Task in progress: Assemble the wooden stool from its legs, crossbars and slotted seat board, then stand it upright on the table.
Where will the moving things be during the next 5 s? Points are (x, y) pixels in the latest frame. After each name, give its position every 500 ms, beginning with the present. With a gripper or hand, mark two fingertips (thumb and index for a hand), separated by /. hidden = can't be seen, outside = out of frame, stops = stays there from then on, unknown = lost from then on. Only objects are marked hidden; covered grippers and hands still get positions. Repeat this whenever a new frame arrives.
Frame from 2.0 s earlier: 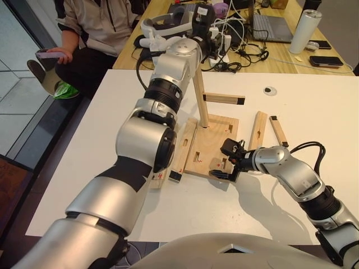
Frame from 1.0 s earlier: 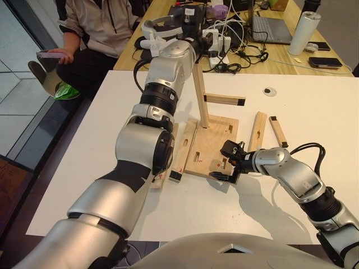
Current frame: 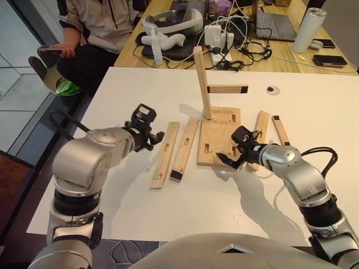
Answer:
wooden leg with black tip: (185, 150) (185, 149) (185, 148) (184, 148) (183, 138) (155, 111) (165, 147) (170, 151) (174, 154) (174, 155) (164, 125)
wooden leg marked 4: (165, 155) (165, 155) (165, 155) (163, 155) (160, 154) (160, 154) (159, 158) (158, 158) (156, 157) stops
lilac smartphone: (51, 49) (52, 50) (52, 50) (65, 57) (59, 54) (58, 54) (58, 55) (57, 54) (54, 52) (27, 23) (10, 7)
left gripper: (140, 127)/(163, 134) (154, 146)/(174, 151) (168, 165)/(185, 168) (171, 168)/(188, 169) (169, 154)/(178, 156) (147, 113)/(159, 116) (147, 153)/(157, 161) (154, 153)/(166, 163) (165, 150)/(177, 157) (167, 153)/(179, 159) (158, 126)/(169, 130)
right gripper: (216, 153)/(237, 140) (211, 141)/(234, 131) (206, 128)/(231, 121) (203, 127)/(227, 119) (204, 126)/(227, 118) (209, 110)/(235, 105) (208, 113)/(234, 109) (206, 114)/(232, 109) (204, 115)/(229, 109) (202, 115)/(227, 109) (204, 93)/(227, 89)
hand on the left: (50, 47)/(51, 53) (50, 47)/(51, 54) (49, 47)/(51, 54) (58, 52)/(63, 61) (55, 50)/(57, 58) (54, 50)/(56, 58) (54, 50)/(56, 59) (54, 50)/(56, 58) (51, 48)/(52, 56) (30, 21)/(28, 26) (17, 7)/(12, 10)

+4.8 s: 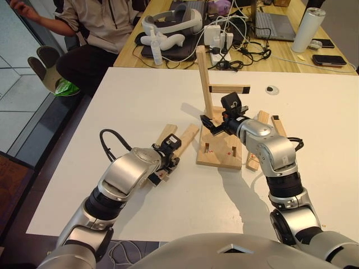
wooden leg with black tip: (174, 155) (150, 80) (126, 6) (208, 23) (225, 33) (240, 31) (273, 16) (310, 57) (283, 94) (273, 92) (270, 88)
lilac smartphone: (8, 2) (11, 14) (15, 26) (37, 36) (54, 53) (37, 46) (23, 36) (36, 51) (39, 52) (33, 50) (47, 51)
left gripper: (168, 156)/(178, 160) (142, 80)/(156, 85) (117, 4)/(134, 10) (185, 23)/(196, 43) (200, 35)/(212, 59) (189, 40)/(206, 63) (155, 41)/(185, 63) (184, 109)/(197, 125) (205, 123)/(214, 138) (213, 130)/(220, 145) (220, 135)/(228, 150)
right gripper: (201, 115)/(226, 109) (209, 61)/(229, 58) (218, 6)/(231, 8) (232, 0)/(247, 0) (227, 2)/(241, 2) (245, 3)/(260, 4) (282, 0)/(297, 0) (320, 44)/(332, 44) (292, 78)/(303, 81) (278, 77)/(289, 80) (272, 73)/(283, 75)
hand on the left: (15, 2)/(10, 4) (20, 14)/(16, 19) (25, 27)/(22, 34) (40, 34)/(40, 41) (50, 49)/(54, 57) (35, 43)/(42, 52) (23, 32)/(29, 42) (34, 46)/(41, 57) (36, 47)/(42, 59) (31, 46)/(39, 56) (45, 47)/(52, 56)

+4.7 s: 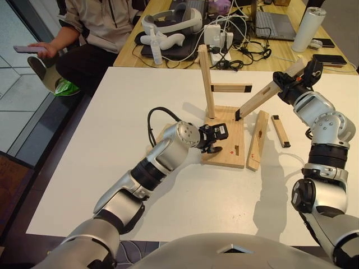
slotted wooden seat board: (223, 137) (228, 138) (233, 140) (238, 142) (239, 142) (239, 142) (239, 143) (239, 143) (237, 144) (234, 145) (231, 148)
plain wooden leg: (207, 82) (207, 86) (208, 90) (208, 94) (210, 94) (210, 94) (208, 96) (207, 96) (203, 99) (196, 103) (192, 110)
wooden crossbar with black ends: (231, 88) (231, 90) (232, 91) (232, 93) (234, 93) (235, 94) (232, 94) (231, 95) (228, 96) (219, 99) (215, 105)
wooden leg with black tip: (271, 89) (270, 87) (268, 86) (266, 84) (266, 85) (263, 84) (257, 84) (256, 83) (249, 83) (238, 85) (232, 88)
wooden leg marked 3: (258, 140) (261, 140) stops
lilac smartphone: (30, 49) (58, 52) (86, 55) (114, 58) (114, 58) (114, 58) (114, 58) (114, 58) (114, 58) hidden hidden
left gripper: (215, 133)/(222, 149) (224, 136)/(232, 151) (234, 138)/(242, 153) (243, 140)/(251, 156) (243, 140)/(252, 156) stops
right gripper: (274, 74)/(285, 76) (270, 72)/(281, 74) (265, 71)/(278, 71) (261, 69)/(274, 69) (262, 69)/(276, 69) (258, 68)/(271, 68) (252, 68)/(264, 68) (249, 68)/(263, 68) (242, 68)/(256, 67) (229, 72)/(243, 70) (221, 77)/(235, 74)
hand on the left: (28, 45)/(38, 55) (56, 49)/(62, 57) (85, 52)/(87, 60) (113, 55)/(112, 62) (113, 56)/(112, 63) (113, 56)/(112, 63) stops

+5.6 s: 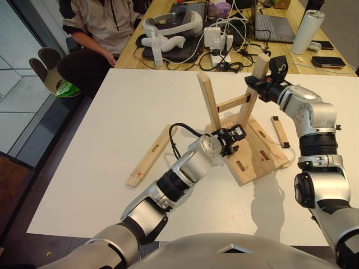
slotted wooden seat board: (243, 148) (246, 147) (244, 145) (244, 145) (243, 146) (242, 147) (239, 144) (231, 134) (227, 122) stops
plain wooden leg: (210, 104) (218, 97) (218, 94) (217, 95) (215, 97) (213, 98) (210, 95) (205, 86) (202, 72) stops
wooden crossbar with black ends: (233, 103) (242, 100) (242, 98) (241, 98) (239, 99) (237, 100) (233, 97) (228, 88) (224, 76) stops
wooden leg with black tip: (252, 91) (263, 91) (265, 90) (264, 90) (262, 90) (259, 91) (256, 88) (249, 81) (245, 69) stops
wooden leg marked 4: (151, 155) (151, 155) (151, 155) (151, 155) (151, 155) (151, 155) (152, 156) (153, 156) (180, 157) (192, 151) (195, 150)
lilac smartphone: hidden hidden hidden hidden hidden hidden hidden (46, 16) (79, 27) hidden hidden
left gripper: (225, 135)/(238, 147) (231, 129)/(246, 143) (233, 134)/(247, 151) (221, 134)/(235, 150) (193, 133)/(206, 149) (165, 133)/(177, 147) (146, 136)/(155, 150) (139, 146)/(145, 160) (170, 150)/(176, 164) (185, 145)/(193, 159) (189, 126)/(203, 137)
right gripper: (245, 79)/(259, 78) (255, 80)/(268, 79) (271, 50)/(291, 49) (292, 27)/(317, 25) (280, 94)/(294, 87) (269, 161)/(272, 148) (256, 191)/(254, 176) (240, 165)/(240, 154) (229, 131)/(234, 118) (279, 133)/(290, 129) (283, 133)/(293, 131)
hand on the left: (116, 60)/(114, 67) (115, 59)/(114, 66) (114, 57)/(113, 65) (115, 57)/(113, 65) (116, 57)/(114, 64) (117, 57)/(115, 64) (102, 46)/(97, 52) (62, 21)/(53, 21) (80, 25)/(80, 32) (73, 4)/(66, 5) (72, 0)/(64, 0)

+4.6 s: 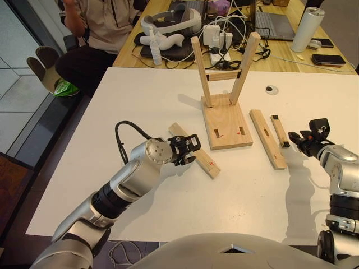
wooden crossbar with black ends: (280, 131) (279, 130) (278, 125) (274, 102) (271, 78) (258, 65) (245, 61) (244, 59) (242, 61) (233, 74) (224, 87)
left gripper: (188, 144)/(196, 157) (190, 122)/(204, 131) (191, 102)/(211, 108) (190, 93)/(210, 98) (190, 84)/(210, 88) (198, 72)/(217, 74) (223, 53)/(235, 53) (226, 50)/(236, 50) (224, 62)/(232, 67) (228, 70)/(236, 75) (232, 78)/(239, 83)
right gripper: (289, 134)/(301, 132) (281, 133)/(291, 131) (274, 128)/(283, 127) (270, 105)/(281, 104) (266, 82)/(279, 80) (252, 69)/(267, 67) (239, 67)/(253, 67) (238, 65)/(253, 66) (237, 67)/(251, 67) (229, 81)/(242, 79) (221, 96)/(233, 91)
hand on the left: (71, 0)/(63, 0) (72, 0)/(64, 0) (72, 0)/(65, 0) (73, 0)/(65, 0) (73, 0)/(66, 0) (82, 13)/(76, 14) (114, 53)/(110, 58) (119, 56)/(117, 62) stops

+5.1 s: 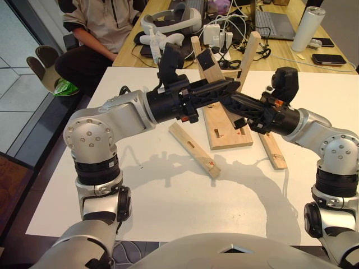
wooden leg marked 4: (195, 150) (195, 150) (195, 150) (196, 149) (198, 149) (199, 148) (197, 146) (187, 133) (190, 112) stops
wooden crossbar with black ends: (222, 89) (221, 99) (222, 108) (206, 113) (191, 119) (177, 119) (172, 99) (170, 98) (159, 106) hidden hidden
left gripper: (233, 80)/(240, 84) (228, 90)/(235, 94) (228, 102)/(235, 105) (211, 108)/(218, 110) (193, 114)/(200, 115) (178, 115)/(185, 114) (173, 95)/(180, 95) (170, 94)/(178, 94) (158, 99)/(167, 99) (169, 85)/(177, 85) (177, 82)/(185, 81)
right gripper: (220, 99)/(231, 93) (217, 108)/(229, 101) (218, 117)/(231, 109) (220, 137)/(230, 125) (223, 157)/(229, 142) (224, 175)/(227, 156) (212, 180)/(212, 160) (194, 158)/(200, 141) (216, 118)/(234, 110) (217, 118)/(236, 112) (219, 118)/(238, 113)

